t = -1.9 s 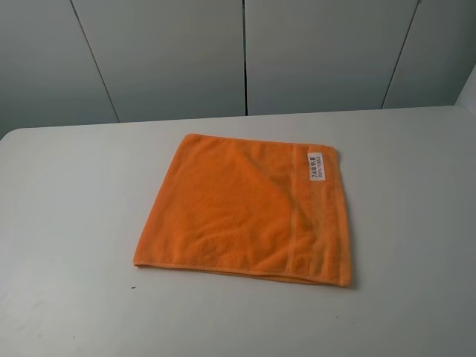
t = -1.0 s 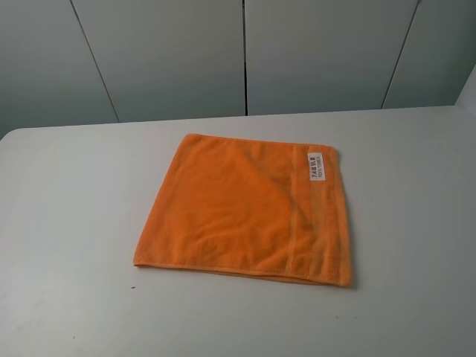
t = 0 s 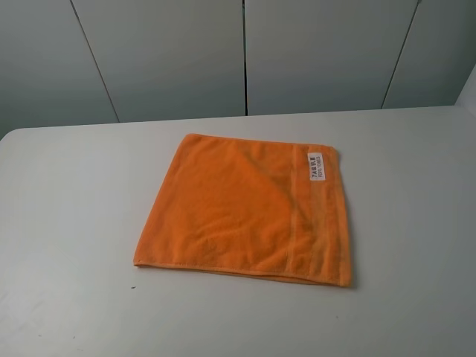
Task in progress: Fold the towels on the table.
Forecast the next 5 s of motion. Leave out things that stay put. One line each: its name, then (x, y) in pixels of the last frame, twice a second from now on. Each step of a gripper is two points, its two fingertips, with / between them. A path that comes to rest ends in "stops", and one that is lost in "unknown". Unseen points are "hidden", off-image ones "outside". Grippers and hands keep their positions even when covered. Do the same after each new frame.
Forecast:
left gripper: outside (8, 206)/(17, 191) (86, 183)/(96, 174) (102, 216)/(114, 188) (117, 250)/(131, 203) (130, 264)/(143, 212) (141, 273)/(153, 220) (152, 281)/(164, 228) (157, 281)/(168, 230) (161, 278)/(170, 229) (161, 278)/(170, 229)
right gripper: outside outside (382, 248)/(406, 187) (352, 271)/(364, 210) (322, 293)/(322, 232) (317, 297)/(312, 237) (318, 294)/(313, 238) (320, 292)/(314, 238) (321, 291)/(314, 238) stops

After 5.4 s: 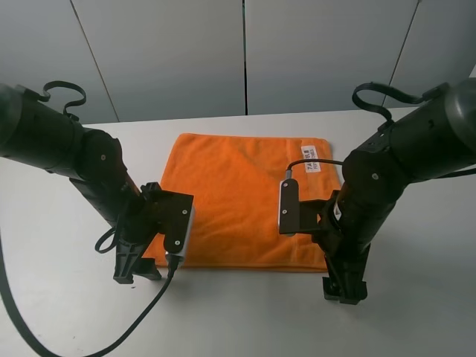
orange towel: (246, 205) (247, 205) (247, 204) (247, 193) (248, 172) (249, 163) (246, 164) (244, 163) (244, 160) (244, 157) (244, 155)
left gripper: (161, 278)/(171, 229) (163, 269)/(170, 236) (163, 251)/(165, 245) (159, 233)/(162, 226) (163, 187)/(165, 181) (172, 158)/(173, 153) (172, 154)/(174, 149) (173, 152)/(175, 147) (175, 151)/(176, 145) (179, 149)/(174, 132) (183, 150)/(166, 129)
right gripper: (325, 288)/(318, 238) (327, 278)/(322, 243) (331, 258)/(329, 250) (339, 235)/(336, 227) (341, 177)/(339, 169) (333, 140)/(331, 133) (321, 143)/(319, 136) (315, 143)/(313, 137) (313, 142)/(311, 136) (318, 149)/(310, 123) (316, 146)/(307, 122)

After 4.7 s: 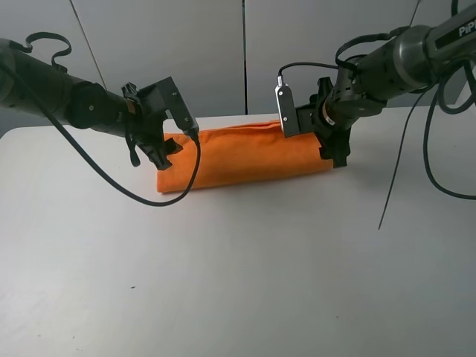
orange towel: (244, 155) (244, 155) (244, 155) (244, 155) (244, 155) (244, 155) (243, 155) (240, 156) (236, 158) (232, 159) (224, 158)
left gripper: (181, 149)/(173, 123) (183, 152)/(161, 133) (158, 148)/(121, 146) (171, 162)/(136, 166) (173, 169)/(138, 173) (173, 169)/(138, 172) (173, 169)/(138, 172) (172, 170)/(137, 172) (169, 172)/(135, 172) (167, 173)/(133, 172) (166, 174)/(132, 171)
right gripper: (321, 154)/(310, 115) (313, 140)/(305, 126) (352, 116)/(311, 126) (339, 137)/(300, 140) (341, 147)/(303, 145) (339, 149)/(305, 140) (326, 148)/(287, 138) (314, 149)/(273, 145) (303, 153)/(280, 151) (292, 156)/(285, 157) (273, 148)/(265, 149)

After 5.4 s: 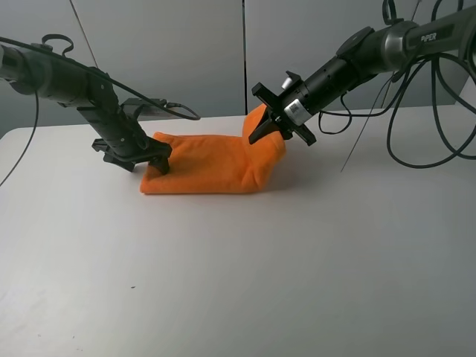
orange towel: (217, 158) (204, 158) (191, 158) (193, 161) stops
left gripper: (165, 174)/(132, 171) (165, 174)/(132, 171) (165, 174)/(132, 171) (165, 174)/(132, 171) (157, 167)/(122, 161) (130, 128)/(90, 123) (100, 89)/(55, 85) (83, 73)/(34, 71) (70, 64)/(17, 62) (57, 55)/(1, 54) outside
right gripper: (259, 143)/(250, 143) (226, 138)/(218, 136) (194, 134)/(185, 130) (195, 145)/(188, 143) (197, 147)/(189, 145) (196, 148)/(186, 144) (181, 148)/(161, 130) (178, 143)/(147, 119) (190, 134)/(149, 114) (202, 125)/(152, 110) outside

